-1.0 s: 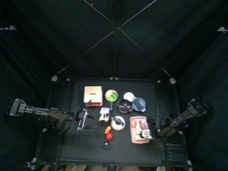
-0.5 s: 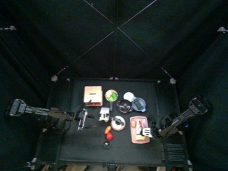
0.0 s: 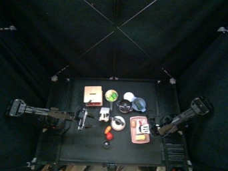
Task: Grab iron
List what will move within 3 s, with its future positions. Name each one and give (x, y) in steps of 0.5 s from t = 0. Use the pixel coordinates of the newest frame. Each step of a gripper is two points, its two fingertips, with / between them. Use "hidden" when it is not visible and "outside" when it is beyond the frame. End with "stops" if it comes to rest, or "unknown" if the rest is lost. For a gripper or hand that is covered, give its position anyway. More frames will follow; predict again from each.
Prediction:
white slotted spatula: (147, 129) (145, 127) (144, 126) stops
robot's right gripper: (140, 128)/(146, 128) (138, 125)/(145, 124) (138, 126)/(144, 125) (138, 125)/(143, 125) (138, 125)/(143, 125) (139, 125)/(142, 125) (139, 124)/(141, 124)

